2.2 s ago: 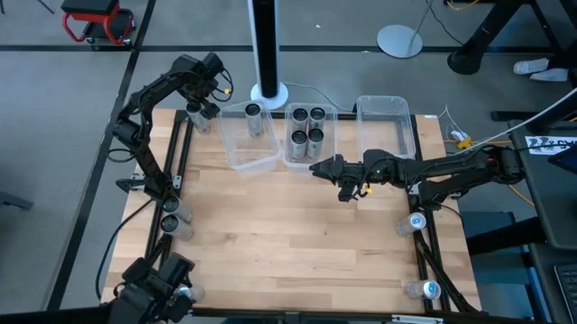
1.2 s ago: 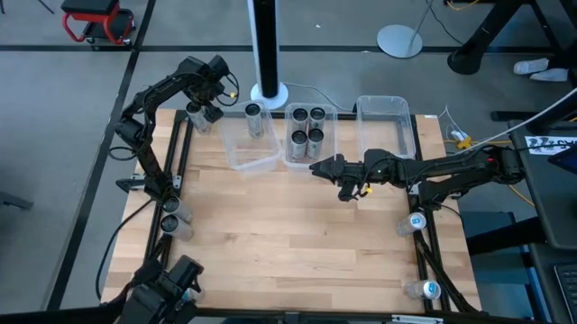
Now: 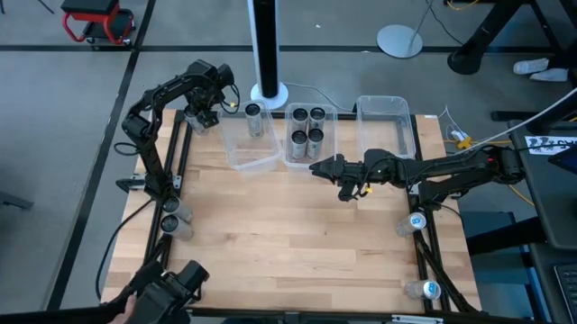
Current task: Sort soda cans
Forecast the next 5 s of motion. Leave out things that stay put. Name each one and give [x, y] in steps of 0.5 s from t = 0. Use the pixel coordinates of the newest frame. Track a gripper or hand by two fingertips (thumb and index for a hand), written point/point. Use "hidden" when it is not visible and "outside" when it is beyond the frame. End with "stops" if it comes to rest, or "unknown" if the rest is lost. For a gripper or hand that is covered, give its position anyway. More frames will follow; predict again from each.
silver can with dark top: [197, 120] [194, 101] [202, 94] [226, 98] [233, 107] [234, 115] [236, 114] [239, 118] [233, 123] stops
human hand: [141, 308]/[133, 295] [117, 318]/[109, 311] outside outside outside outside outside outside [191, 316]/[184, 303] [190, 312]/[182, 298] outside
robot's left gripper: [191, 107]/[198, 120] [187, 95]/[195, 108] [190, 76]/[201, 90] [211, 87]/[218, 102] [217, 96]/[224, 110] [219, 101]/[225, 115] [227, 97]/[231, 112] [232, 109]/[235, 123] [232, 119]/[237, 131] [230, 110]/[235, 128] [231, 99]/[237, 118]
robot's right gripper: [311, 173]/[309, 168] [311, 172]/[309, 167] [315, 175]/[311, 171] [333, 181]/[332, 176] [335, 179]/[332, 175] [335, 178]/[332, 174] [335, 178]/[331, 175] [329, 178]/[324, 176] stops

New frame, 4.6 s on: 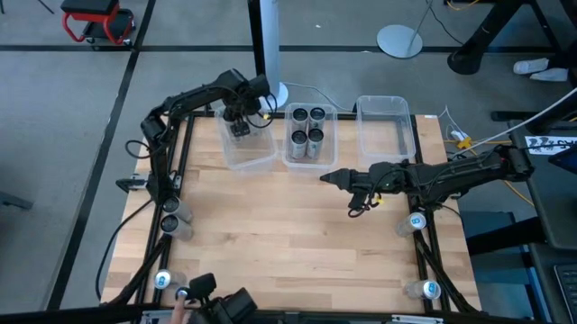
robot's left gripper: [230, 109]/[235, 128] [231, 96]/[237, 115] [235, 96]/[243, 116] [226, 131]/[239, 149] [220, 174]/[237, 188] [202, 212]/[221, 224] [173, 237]/[196, 247] [157, 235]/[179, 246] [156, 227]/[178, 236] [169, 217]/[190, 226] [175, 224]/[190, 231]
robot's right gripper: [326, 180]/[320, 179] [329, 178]/[323, 176] [330, 180]/[324, 177] [330, 182]/[323, 179] [330, 185]/[323, 181] [329, 186]/[323, 182] [327, 189]/[319, 185] [324, 191]/[316, 187] stops

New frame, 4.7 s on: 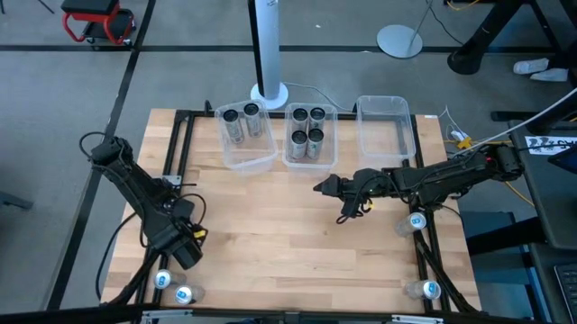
robot's left gripper: [170, 220]/[191, 228] [177, 226]/[191, 233] [201, 213]/[215, 222] [227, 176]/[239, 187] [232, 124]/[244, 136] [247, 120]/[256, 131] [253, 122]/[261, 134] [253, 125]/[262, 137] [248, 117]/[257, 131] [241, 124]/[252, 141] [244, 148]/[251, 168]

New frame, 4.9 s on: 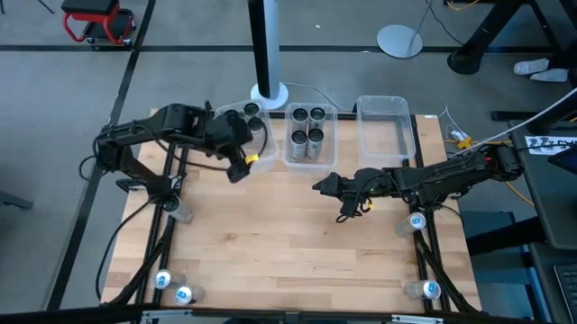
silver can with dark top: [178, 210] [178, 210] [178, 210] [176, 210] [173, 212] [167, 215] [164, 215] [174, 215] [198, 211] [227, 212] [254, 213]
robot's left gripper: [243, 144]/[251, 163] [227, 170]/[237, 187] [205, 206]/[219, 221] [190, 203]/[199, 221] [180, 201]/[184, 220] [168, 205]/[171, 223] [165, 207]/[168, 220] [178, 207]/[181, 220] [206, 201]/[211, 214] [226, 203]/[230, 216] [253, 209]/[255, 222]
robot's right gripper: [320, 192]/[312, 188] [320, 192]/[312, 188] [320, 192]/[312, 188] [318, 192]/[311, 187] [311, 194]/[304, 190] [311, 194]/[304, 190] [311, 194]/[304, 190] [311, 194]/[304, 190] [311, 194]/[304, 190] [310, 197]/[303, 192] [301, 206]/[296, 198]

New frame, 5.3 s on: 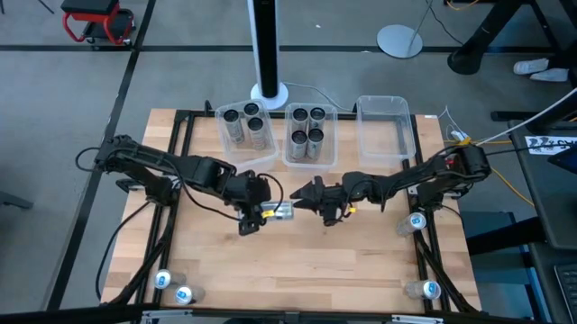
silver can with dark top: [266, 212] [270, 209] [275, 207] [275, 204] [279, 199] [290, 192] [301, 184] [295, 183] [279, 187] [272, 178] [266, 168]
robot's left gripper: [263, 204]/[264, 218] [267, 201]/[268, 215] [271, 197]/[272, 212] [272, 194]/[273, 208] [270, 190]/[272, 211] [261, 191]/[264, 212] [274, 181]/[277, 203] [272, 177]/[270, 201] [268, 174]/[266, 200] [264, 174]/[262, 201] [264, 179]/[263, 200]
robot's right gripper: [292, 206]/[290, 198] [288, 210]/[286, 202] [289, 214]/[286, 207] [287, 209]/[286, 204] [293, 204]/[290, 199] [319, 191]/[315, 185] [322, 189]/[330, 182] [308, 193]/[319, 185] [291, 198]/[300, 190] [283, 198]/[293, 189] [281, 201]/[295, 188]

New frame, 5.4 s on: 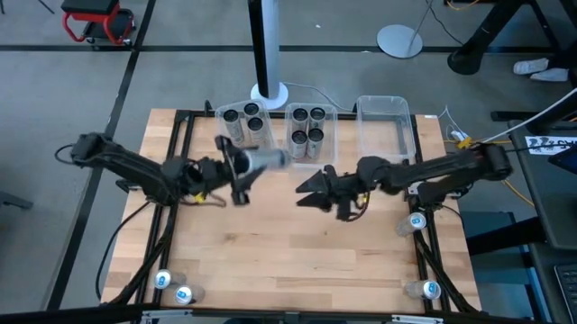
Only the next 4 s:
silver can with dark top: [261, 160] [250, 148] [240, 136] stops
robot's left gripper: [258, 148]/[264, 167] [241, 119]/[252, 129] [239, 124]/[250, 131] [240, 128]/[252, 134] [239, 125]/[253, 133] [237, 116]/[251, 126] [257, 154]/[260, 172] [253, 162]/[262, 177] [247, 146]/[258, 159]
robot's right gripper: [296, 203]/[296, 190] [326, 197]/[316, 186] [326, 203]/[320, 191] stops

